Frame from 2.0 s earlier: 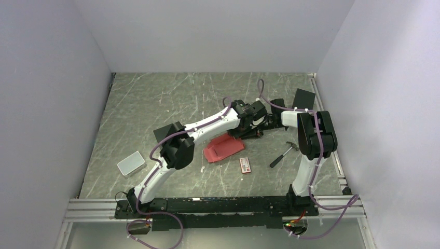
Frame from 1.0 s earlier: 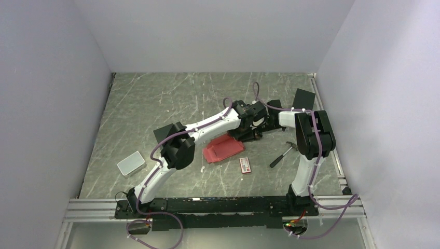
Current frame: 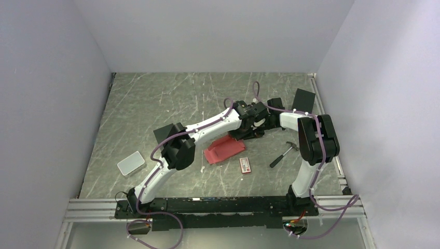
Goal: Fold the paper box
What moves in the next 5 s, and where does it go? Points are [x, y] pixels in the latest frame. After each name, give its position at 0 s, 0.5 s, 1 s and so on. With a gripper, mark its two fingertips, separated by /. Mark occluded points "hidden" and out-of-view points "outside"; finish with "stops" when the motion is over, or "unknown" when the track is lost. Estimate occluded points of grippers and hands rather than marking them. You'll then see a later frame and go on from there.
robot's left gripper: [230, 136]/[230, 136] [230, 136]/[230, 136] [229, 137]/[229, 137] [229, 138]/[229, 138] [228, 138]/[228, 138] [228, 139]/[228, 139] [228, 139]/[228, 139] [229, 141]/[230, 141] [230, 139]/[233, 141] [225, 138]/[232, 141] [216, 134]/[227, 137]

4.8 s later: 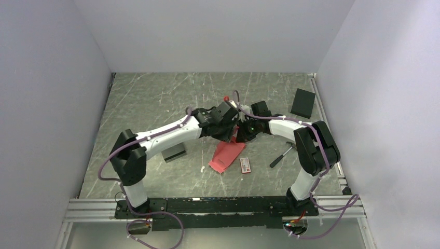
robot's left gripper: [220, 135]/[228, 138] [216, 131]/[230, 135] [227, 129]/[233, 131] [227, 132]/[230, 133] [228, 132]/[231, 133] [228, 134]/[228, 134] [227, 135]/[227, 135] [227, 135]/[227, 135] stops

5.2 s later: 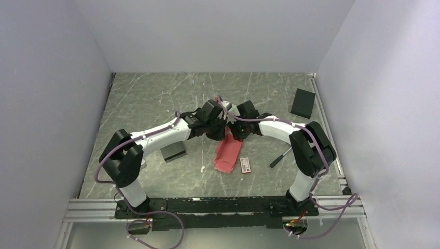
robot's right gripper: [234, 138]/[238, 134] [235, 139]/[240, 134] [235, 141]/[240, 135] [234, 142]/[240, 135] [239, 135]/[245, 126] [243, 140]/[247, 130] [242, 139]/[244, 130] [243, 138]/[246, 130] [241, 140]/[243, 135] [242, 137]/[242, 136] [238, 137]/[238, 137]

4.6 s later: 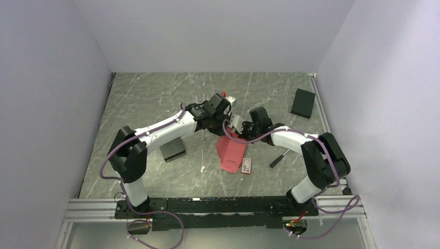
robot's left gripper: [225, 134]/[225, 134] [219, 133]/[219, 133] [221, 132]/[221, 132] [223, 130]/[223, 130] [223, 130]/[223, 130] [219, 130]/[219, 130] stops

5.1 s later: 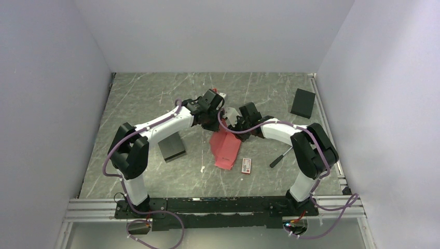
red paper box: [225, 147] [225, 147] [228, 148] [231, 149] [230, 147] [229, 146] [230, 146] [232, 146] stops
robot's left gripper: [218, 131]/[218, 131] [218, 131]/[218, 131] [221, 130]/[221, 130] [225, 132]/[225, 132] [221, 127]/[226, 128] [219, 126]/[230, 128] [226, 134]/[230, 135] [231, 133]/[234, 134] [229, 134]/[236, 135] [227, 133]/[236, 134] [220, 125]/[232, 127]
robot's right gripper: [236, 137]/[239, 132] [237, 136]/[237, 136] [237, 140]/[243, 131] [251, 126]/[256, 122] [252, 132]/[256, 131] [246, 136]/[250, 136] [241, 144]/[244, 144] [242, 144]/[245, 144] [242, 143]/[248, 141] [245, 135]/[251, 126] [240, 136]/[243, 125]

